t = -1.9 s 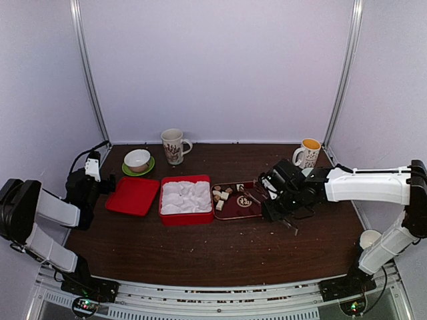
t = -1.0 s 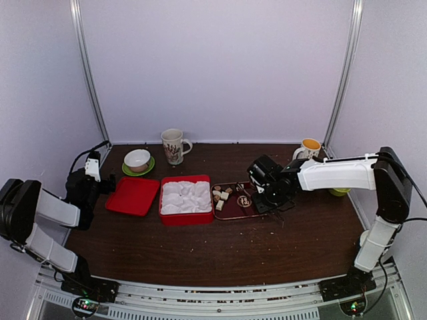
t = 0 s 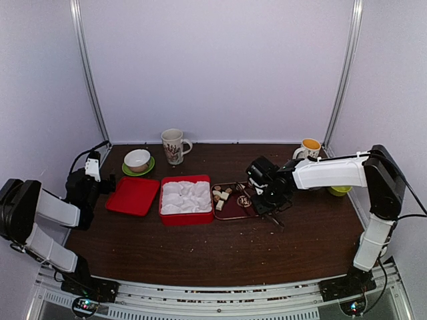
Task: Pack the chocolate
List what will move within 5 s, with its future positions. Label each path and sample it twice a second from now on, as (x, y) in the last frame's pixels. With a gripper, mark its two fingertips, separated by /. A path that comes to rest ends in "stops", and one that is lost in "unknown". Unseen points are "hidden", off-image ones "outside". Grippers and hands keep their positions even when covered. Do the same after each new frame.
metal tongs: (261, 205) (270, 205) (274, 205) (277, 206) (276, 206) (273, 206) (270, 205) (268, 203) (267, 201) (266, 198) (263, 195)
white chocolate piece: (241, 187) (245, 187) (246, 188) (247, 189) (246, 189) (247, 188) (247, 188) (247, 187) (247, 185) (246, 182) (242, 177)
robot's right gripper: (257, 210)/(267, 206) (266, 210)/(275, 206) (269, 211)/(278, 207) (271, 212)/(280, 208) (270, 212)/(279, 208) (268, 214)/(279, 209) (264, 212)/(274, 208) (261, 208)/(272, 204) (262, 206)/(270, 203) (261, 203)/(267, 201) (258, 199)/(264, 197)

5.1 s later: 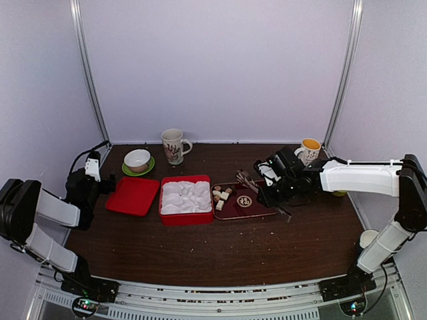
metal tongs: (263, 195) (261, 195) (245, 196) (229, 196) (225, 194) (229, 185) (242, 186) (257, 204) (263, 210) (264, 209) (261, 206)
white chocolate piece: (241, 177) (239, 177) (219, 178) (204, 180) (200, 186) (198, 192) stops
robot's right gripper: (258, 199)/(264, 197) (257, 200)/(262, 197) (239, 202)/(244, 199) (222, 202)/(228, 200) (219, 200)/(226, 196) (222, 196)/(229, 192) (240, 190)/(247, 186) (253, 212)/(260, 209) (257, 218)/(265, 214) (259, 217)/(267, 213) (257, 211)/(266, 207)

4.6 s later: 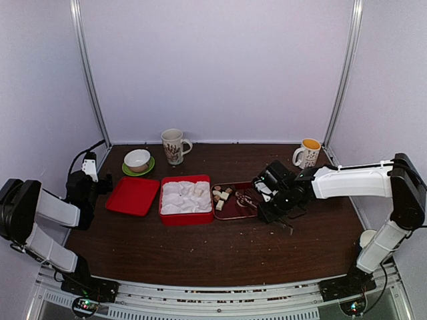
metal tongs: (264, 209) (260, 205) (256, 200) (257, 199) (257, 197) (258, 196) (258, 195) (258, 194) (257, 193) (257, 195) (254, 197)
dark chocolate piece: (234, 189) (234, 188) (234, 187) (236, 184) (238, 181) (237, 178) (235, 175) (234, 175) (233, 174) (232, 176) (228, 178)
robot's right gripper: (260, 217)/(268, 213) (256, 211)/(264, 207) (251, 206)/(259, 202) (250, 207)/(258, 203) (254, 203)/(260, 201) (254, 200)/(260, 197) (253, 199)/(259, 196) (252, 198)/(258, 196) (252, 198)/(258, 196) (251, 200)/(257, 197) (248, 203)/(253, 200)

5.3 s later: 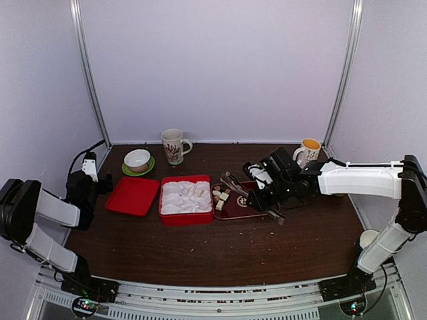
metal tongs: (252, 198) (249, 201) (245, 205) (243, 207) (234, 207) (219, 201) (212, 198) (211, 199) (218, 196) (238, 195) (251, 203)
dark chocolate piece: (225, 179) (220, 183) (217, 188) (214, 190) (205, 190) (193, 184) (187, 182) (187, 184) stops
robot's right gripper: (247, 204)/(252, 201) (244, 207)/(249, 204) (241, 212)/(247, 209) (241, 214)/(246, 211) (233, 216)/(237, 213) (212, 207)/(218, 204) (206, 202)/(211, 199) (205, 205)/(212, 202) (208, 202)/(215, 198) (235, 204)/(241, 200) (246, 207)/(252, 203)

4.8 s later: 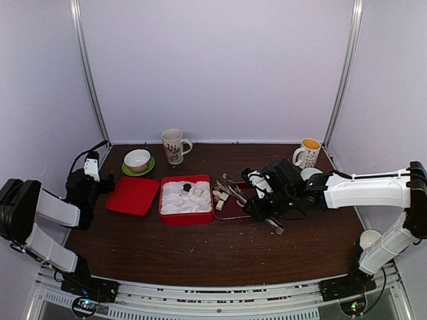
metal tongs: (250, 204) (252, 202) (259, 202) (264, 204) (264, 206) (265, 208) (265, 209) (265, 210) (267, 209) (266, 209) (263, 208)
robot's right gripper: (244, 209)/(250, 206) (247, 205)/(253, 201) (253, 206)/(259, 203) (259, 210)/(265, 207) (260, 213)/(266, 210) (260, 215)/(266, 212) (259, 214)/(265, 211) (260, 215)/(266, 212) (262, 215)/(268, 211) (267, 213)/(273, 210) (258, 214)/(264, 210)

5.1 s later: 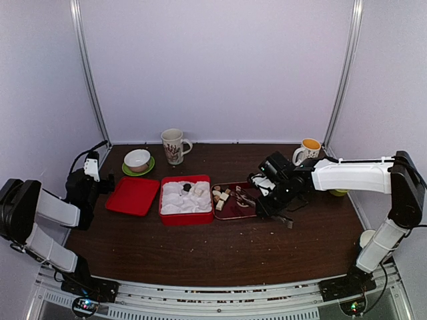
metal tongs: (262, 207) (257, 207) (254, 209) (252, 210) (249, 208) (247, 205) (245, 201) (240, 196) (216, 190) (200, 193) (197, 195)
tan chocolate piece: (228, 191) (228, 191) (228, 191) (229, 191) (229, 190) (227, 187) (222, 184) (214, 180) (189, 173) (176, 176) (175, 179)
white chocolate cube: (224, 196) (224, 196) (222, 196) (219, 194) (217, 192) (215, 191) (216, 192) (218, 194) (218, 194) hidden hidden
robot's right gripper: (257, 213)/(263, 210) (253, 215)/(259, 212) (251, 218)/(257, 215) (248, 218)/(255, 214) (245, 214)/(252, 210) (243, 211)/(249, 208) (247, 207)/(253, 204) (237, 204)/(243, 201) (209, 196)/(215, 193) (195, 200)/(201, 198) (192, 202)/(200, 198)

